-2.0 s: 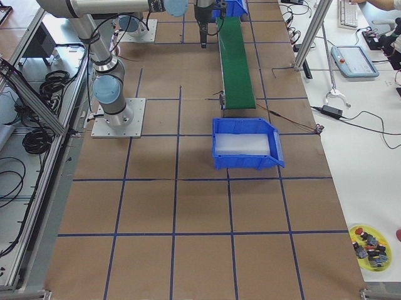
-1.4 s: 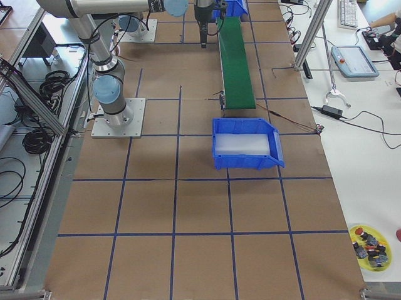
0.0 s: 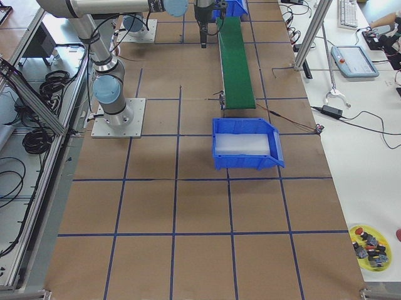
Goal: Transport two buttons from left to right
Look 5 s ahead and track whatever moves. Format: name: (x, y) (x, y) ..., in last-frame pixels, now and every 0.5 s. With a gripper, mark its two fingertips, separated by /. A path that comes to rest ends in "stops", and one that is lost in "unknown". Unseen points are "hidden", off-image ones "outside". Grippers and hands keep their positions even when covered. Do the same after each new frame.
robot's left gripper: outside outside outside outside outside/(211, 1) (211, 1)/(212, 7) (210, 5)/(210, 11) (209, 6)/(210, 11) (210, 7)/(210, 10) outside outside

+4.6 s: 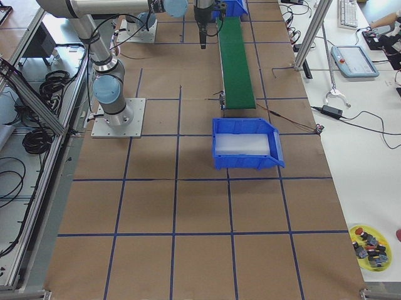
yellow-capped push button: hidden hidden hidden hidden hidden (231, 24) (231, 26) (232, 28) (232, 30) (232, 32) (233, 34)
robot's left gripper: outside outside outside (229, 0)/(230, 3) (231, 18)/(231, 21) (229, 24)/(229, 27) (228, 21)/(229, 27) (230, 7)/(232, 14) outside/(231, 0) outside outside

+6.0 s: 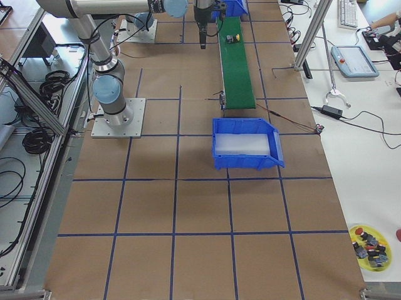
yellow-capped push button: (233, 39) (233, 41) (233, 43) (234, 45) (234, 48) (235, 50) (235, 52) (235, 55) (236, 57) (236, 60) (237, 62)
robot's left gripper: outside (224, 1)/(224, 7) (224, 4)/(225, 10) (225, 5)/(226, 9) (226, 2)/(227, 5) outside outside outside outside/(226, 2) (227, 12)/(227, 15) (227, 19)/(226, 22)
robot's right gripper: (204, 36)/(203, 49) (204, 36)/(203, 49) (204, 36)/(203, 49) (204, 36)/(203, 49) (204, 37)/(204, 49) (205, 37)/(204, 49) (206, 37)/(205, 49) (216, 43)/(215, 55) (229, 51)/(228, 63) (232, 57)/(231, 69) (235, 60)/(234, 72)

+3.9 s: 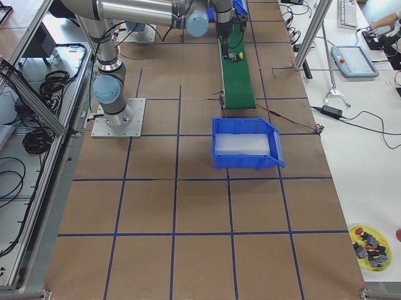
yellow-capped push button: (236, 57) (236, 59) (237, 62) (237, 65) (237, 68) (238, 71) (238, 73) (239, 76) (239, 79) (239, 80) (242, 79)
robot's left gripper: outside/(225, 1) (227, 10)/(227, 13) (227, 18)/(226, 21) (227, 19)/(227, 22) (233, 8)/(232, 15) outside/(232, 1) outside outside stops
robot's right gripper: (229, 50)/(228, 62) (231, 56)/(230, 68) (235, 60)/(234, 72) (235, 60)/(235, 73) (240, 62)/(239, 75) (241, 67)/(240, 79) (242, 66)/(241, 79) (241, 68)/(240, 81) (241, 71)/(239, 84) (239, 78)/(239, 86) (239, 77)/(239, 82)

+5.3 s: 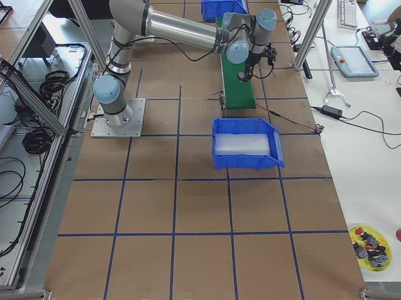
yellow-capped push button: (246, 76) (250, 100) (243, 121) (235, 139) (230, 143) stops
red-capped push button: hidden hidden hidden (232, 44) (232, 46) (233, 48) (233, 50) (234, 52) (234, 55) (234, 57) (234, 59)
robot's right gripper: (245, 76)/(245, 81) (249, 97)/(250, 104) (244, 124)/(244, 131) (234, 139)/(234, 146) (228, 144)/(228, 151) (227, 143)/(227, 150) (231, 135)/(231, 150) (235, 123)/(235, 139) (238, 100)/(241, 115) (240, 66)/(242, 79) (236, 53)/(236, 66)

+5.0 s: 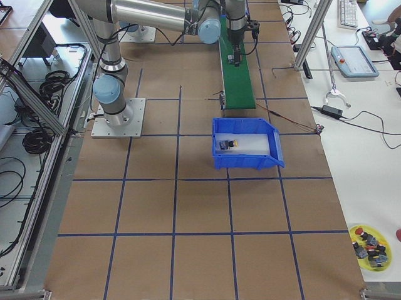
red-capped push button: (234, 59) (235, 62) (236, 64) (236, 67) (236, 69) (236, 71) (236, 73) (237, 75) (238, 76) (240, 78) (248, 99)
robot's right gripper: (236, 53)/(236, 66) (237, 56)/(238, 69) (238, 61)/(239, 74) (239, 63)/(239, 76) (239, 64)/(240, 77) (240, 63)/(240, 76) (239, 66)/(239, 79) (238, 70)/(238, 82) (234, 76)/(234, 82) (240, 76)/(240, 82) (256, 99)/(258, 106)

